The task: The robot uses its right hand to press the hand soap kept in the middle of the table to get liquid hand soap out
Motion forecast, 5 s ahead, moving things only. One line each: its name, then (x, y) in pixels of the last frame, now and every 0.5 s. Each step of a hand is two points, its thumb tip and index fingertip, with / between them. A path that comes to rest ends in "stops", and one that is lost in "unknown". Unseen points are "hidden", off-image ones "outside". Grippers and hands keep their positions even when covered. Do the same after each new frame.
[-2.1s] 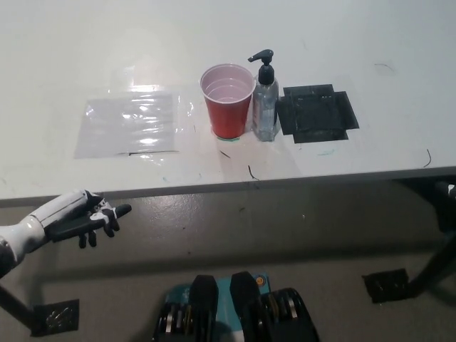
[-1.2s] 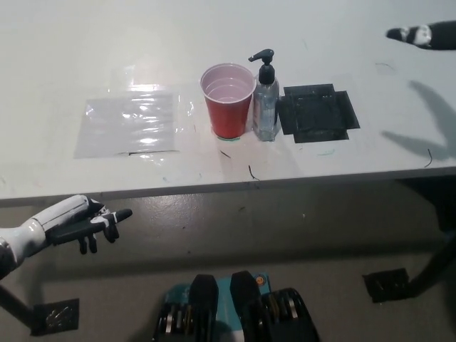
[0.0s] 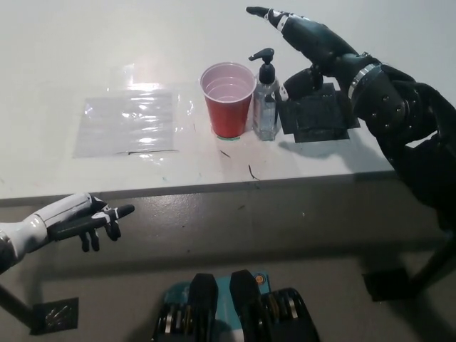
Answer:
left hand: (133, 208)/(118, 236) (134, 208)/(119, 237) (138, 207)/(122, 237) (138, 204)/(122, 235) (139, 198)/(122, 228) (141, 191)/(123, 220) (141, 191)/(124, 221) (140, 190)/(123, 221) (140, 192)/(123, 221) (140, 188)/(123, 218) (140, 185)/(122, 213)
right hand: (274, 98)/(247, 9) (271, 103)/(248, 17) (257, 118)/(232, 38) (257, 119)/(227, 44) (273, 119)/(238, 46) (278, 121)/(242, 49) (263, 123)/(226, 52) (272, 120)/(233, 51) (268, 123)/(232, 52) (265, 125)/(232, 54) (275, 122)/(243, 49)

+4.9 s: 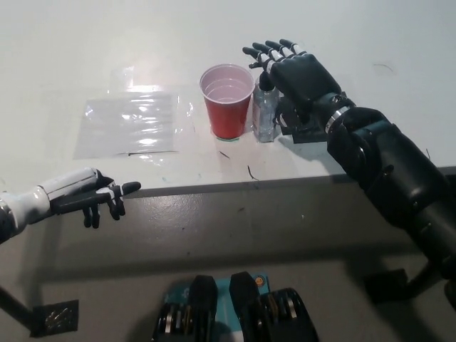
left hand: (140, 185)/(123, 214) (140, 183)/(122, 209) (140, 178)/(123, 203) (140, 175)/(121, 200) (139, 173)/(120, 199) (139, 176)/(120, 199) (137, 193)/(119, 219) (135, 202)/(117, 230) (131, 207)/(113, 234) (124, 212)/(107, 238) (120, 215)/(104, 240)
right hand: (275, 122)/(243, 50) (274, 121)/(242, 48) (273, 121)/(242, 48) (271, 122)/(242, 48) (270, 122)/(242, 48) (269, 123)/(241, 48) (276, 118)/(247, 43) (292, 100)/(266, 21) (337, 104)/(327, 18) (402, 161)/(413, 73) (427, 203)/(452, 124)

